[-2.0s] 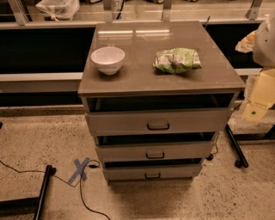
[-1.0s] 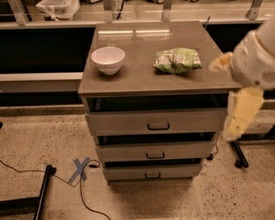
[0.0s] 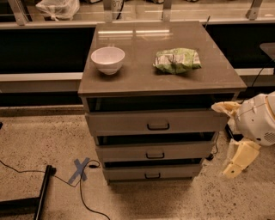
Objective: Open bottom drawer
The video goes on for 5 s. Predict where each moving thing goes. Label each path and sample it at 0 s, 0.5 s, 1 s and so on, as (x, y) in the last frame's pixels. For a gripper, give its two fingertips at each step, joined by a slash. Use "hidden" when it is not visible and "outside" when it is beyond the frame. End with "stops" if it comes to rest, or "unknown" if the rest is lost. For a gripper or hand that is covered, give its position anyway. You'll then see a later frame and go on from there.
white gripper with yellow fingers: (212, 107)/(226, 176) (199, 126)/(205, 186) (181, 152)/(180, 205) (177, 158)/(174, 208) (175, 158)/(173, 207) (174, 157)/(177, 205) (172, 156)/(180, 202) (172, 157)/(179, 202) (173, 157)/(178, 201) (170, 158)/(177, 199) (170, 159)/(178, 199)

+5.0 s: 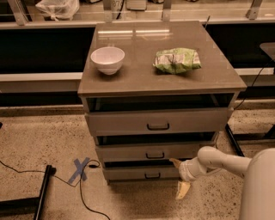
white gripper with yellow fingers: (170, 159)/(178, 199) (174, 165)/(182, 201) (176, 165)/(182, 201) (180, 163)/(183, 199) (181, 162)/(183, 196) (180, 161)/(181, 192) (177, 162)/(177, 186) (177, 166)/(179, 191) (177, 168)/(179, 192) (177, 168)/(180, 197) (179, 164)/(181, 199)

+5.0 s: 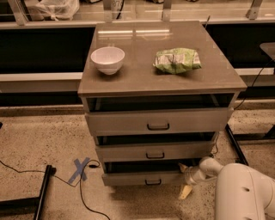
grey drawer with black handle: (153, 174) (153, 174) (153, 174) (153, 176) (153, 178) (153, 179) (153, 179) (154, 180) (154, 183) (154, 186) (154, 187)
white gripper with yellow fingers: (179, 164)/(181, 199) (177, 164)/(179, 195) (174, 168)/(175, 189) (174, 170)/(176, 189) (173, 173)/(176, 190) (173, 173)/(177, 193) (173, 167)/(181, 202) (173, 177)/(179, 202) (174, 184)/(178, 200) (175, 191)/(178, 198) (176, 193)/(177, 198)

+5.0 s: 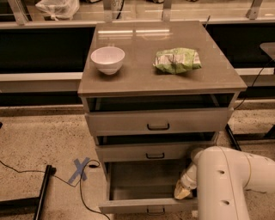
grey drawer with black handle: (154, 187) (154, 187) (154, 187) (154, 187) (154, 187) (154, 187) (154, 187) (154, 188) (155, 190) (155, 191) (156, 194)
white gripper with yellow fingers: (176, 193)/(177, 198) (174, 190)/(179, 203) (174, 188)/(177, 198) (177, 190)/(179, 197) (180, 192)/(181, 196) (178, 192)/(179, 196) (176, 192)/(177, 196) (175, 195)/(177, 198) (174, 197)/(176, 201) (174, 201)/(177, 204) (177, 205)/(179, 209)

